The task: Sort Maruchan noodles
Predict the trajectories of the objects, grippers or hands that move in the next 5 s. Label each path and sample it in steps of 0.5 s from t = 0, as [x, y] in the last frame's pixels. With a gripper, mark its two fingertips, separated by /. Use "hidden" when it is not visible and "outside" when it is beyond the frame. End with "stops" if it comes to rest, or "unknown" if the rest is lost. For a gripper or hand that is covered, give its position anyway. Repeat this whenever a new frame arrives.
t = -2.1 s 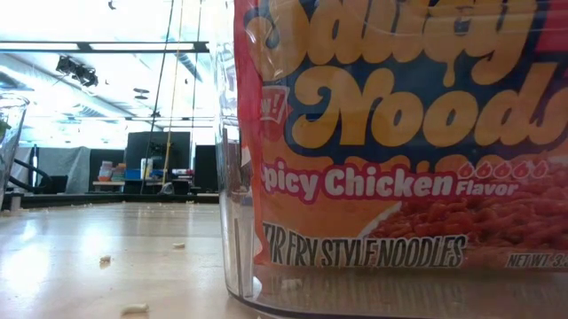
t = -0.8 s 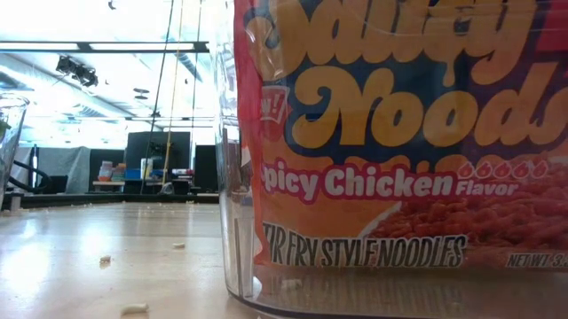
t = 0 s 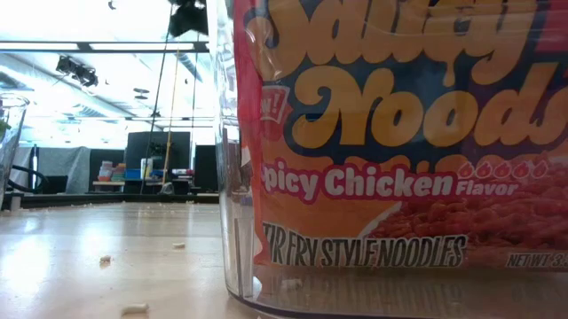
black robot gripper: [244, 58]/[262, 49] [204, 48]/[214, 36] [183, 33]/[188, 22] [188, 15]/[193, 12] outside outside outside outside outside outside outside

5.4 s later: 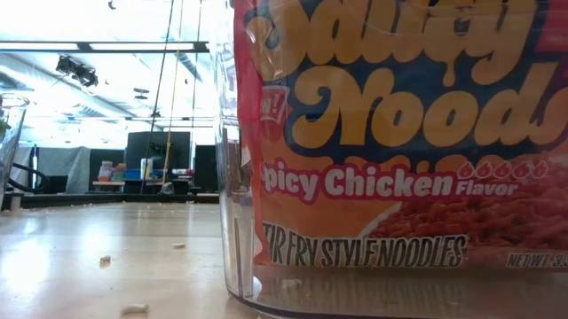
black robot gripper: outside outside outside [253, 75]/[284, 66] [250, 97]/[281, 88] [250, 113]/[281, 105] [250, 113]/[281, 105] [252, 114]/[283, 105] [248, 115]/[279, 106] stops

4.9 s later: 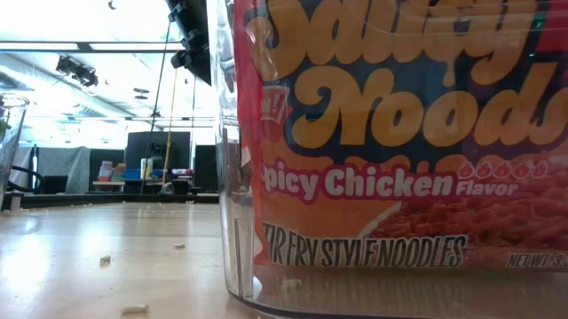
black robot gripper: [244, 115]/[275, 106] [244, 115]/[280, 106] [108, 113]/[260, 106] [0, 115]/[244, 111] [0, 124]/[244, 120] [144, 79]/[284, 66] outside outside outside outside outside

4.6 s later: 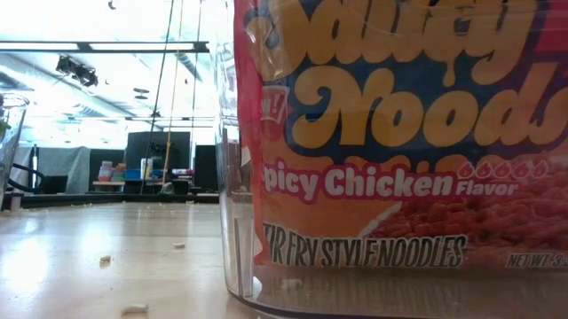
clear plastic bin: [426, 146] [426, 146] [426, 146] [426, 146] [426, 146] [426, 146] [426, 146] [426, 146] [431, 147] [398, 148] [340, 150]
Saucy Noods spicy chicken packet: [430, 120] [430, 120] [430, 120] [430, 120] [430, 120] [430, 120] [430, 120] [430, 120] [439, 118] [405, 119] [340, 120]
black robot gripper: outside outside outside outside outside outside [0, 80]/[244, 18] [0, 94]/[244, 43] [0, 106]/[241, 64] outside outside

